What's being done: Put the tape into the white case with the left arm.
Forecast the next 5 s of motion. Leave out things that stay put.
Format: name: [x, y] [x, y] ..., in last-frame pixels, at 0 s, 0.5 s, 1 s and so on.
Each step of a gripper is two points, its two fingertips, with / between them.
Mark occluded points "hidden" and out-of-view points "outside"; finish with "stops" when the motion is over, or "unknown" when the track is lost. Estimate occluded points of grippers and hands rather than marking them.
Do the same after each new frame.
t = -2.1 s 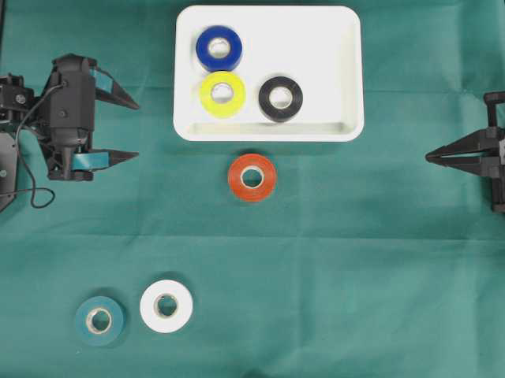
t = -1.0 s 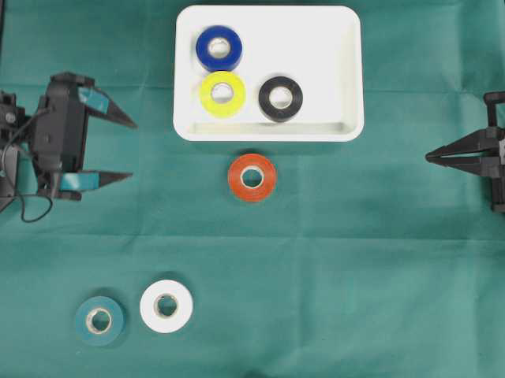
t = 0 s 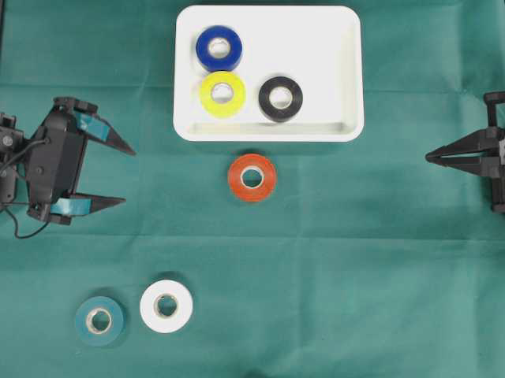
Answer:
white tape roll: [166, 306] [166, 306] [166, 306] [166, 306] [166, 306] [166, 306] [166, 306] [168, 303] [175, 294] [185, 280] [210, 192]
robot's left gripper: [134, 151]/[121, 204] [130, 165]/[113, 216] [136, 182]/[116, 231] [170, 228]/[143, 275] [191, 262]/[162, 306] [198, 265]/[169, 307] [197, 268]/[169, 309] [188, 283]/[180, 295] [189, 289]/[181, 302] [192, 277]/[183, 290] [225, 163]/[220, 177]

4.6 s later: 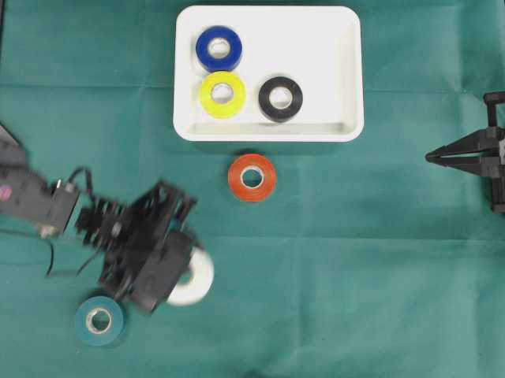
white tape roll: [187, 277] [215, 174] [239, 105] [257, 64] [269, 49] [274, 46] [277, 47] stops
robot's left gripper: [199, 260]/[191, 273] [228, 145]/[223, 160] [241, 77]/[239, 93] [268, 29]/[268, 44] [274, 22]/[274, 36] [270, 9]/[269, 58] [239, 18]/[241, 66] [184, 62]/[185, 114] [130, 94]/[127, 149] [114, 104]/[111, 158] [122, 140]/[111, 191]

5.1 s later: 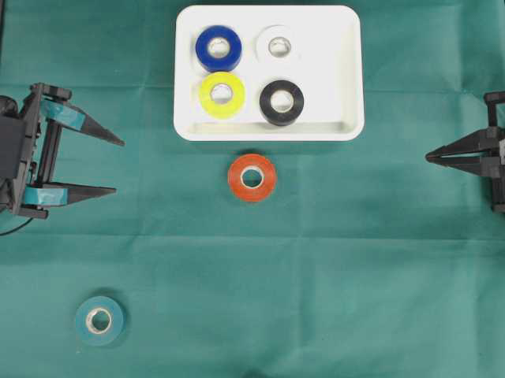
red tape roll: [252, 177] [252, 177] [252, 177] [252, 177] [252, 177] [252, 177] [252, 177] [250, 179] [244, 184] [249, 164] [270, 118]
robot's left gripper: [122, 140]/[111, 192] [138, 145]/[127, 195] [184, 156]/[173, 203] [231, 164]/[220, 210] [246, 168]/[234, 213] [257, 179]/[244, 222] [255, 178]/[243, 219] [253, 188]/[247, 209] [247, 196]/[243, 208] [237, 194]/[232, 208] [270, 133]/[268, 146]

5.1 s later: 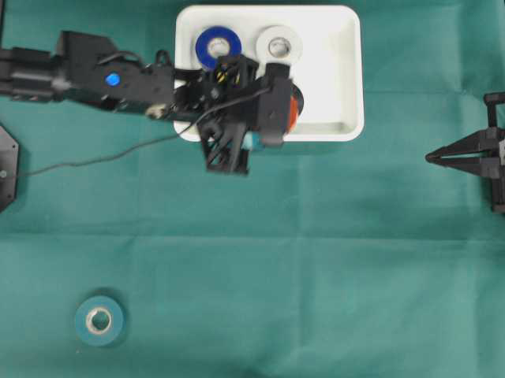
red tape roll: [273, 111] [305, 90] [322, 91] [323, 95] stops
robot's left gripper: [277, 122]/[276, 136] [313, 102]/[312, 115] [330, 102]/[329, 115] [332, 91]/[329, 138] [316, 96]/[313, 143] [264, 102]/[259, 152] [209, 106]/[204, 155] [153, 109]/[149, 159] [93, 112]/[90, 163] [85, 144]/[75, 195] [71, 206]/[45, 252]

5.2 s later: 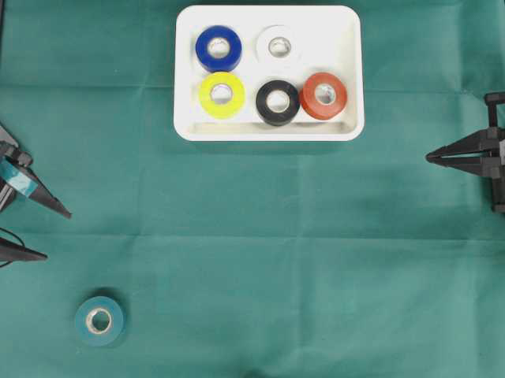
teal tape roll: [99, 321] [99, 321] [99, 321] [99, 321] [99, 321] hidden hidden hidden hidden [179, 257] [234, 167]
robot's left gripper: [67, 215]/[38, 261] [73, 221]/[45, 264] [91, 257]/[58, 296] [120, 282]/[87, 319] [132, 297]/[99, 334] [132, 293]/[100, 327] [128, 306]/[113, 322] [131, 321]/[122, 331] [144, 327]/[134, 339] [195, 241]/[189, 255] [242, 140]/[241, 154]

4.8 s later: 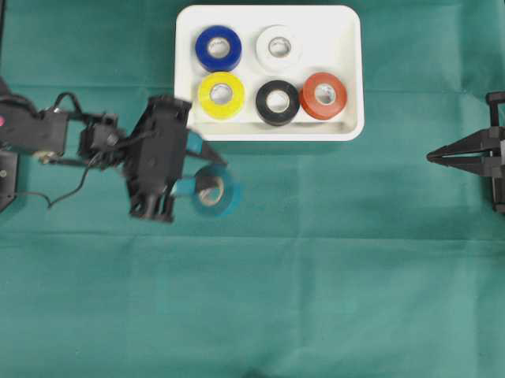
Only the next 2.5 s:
teal tape roll: [215, 191] [266, 127] [296, 95] [321, 69] [321, 63] [319, 50]
robot's left gripper: [225, 166]/[223, 180] [272, 101]/[272, 115] [303, 57]/[305, 70] [322, 41]/[325, 54] [319, 27]/[327, 68] [289, 24]/[300, 73]

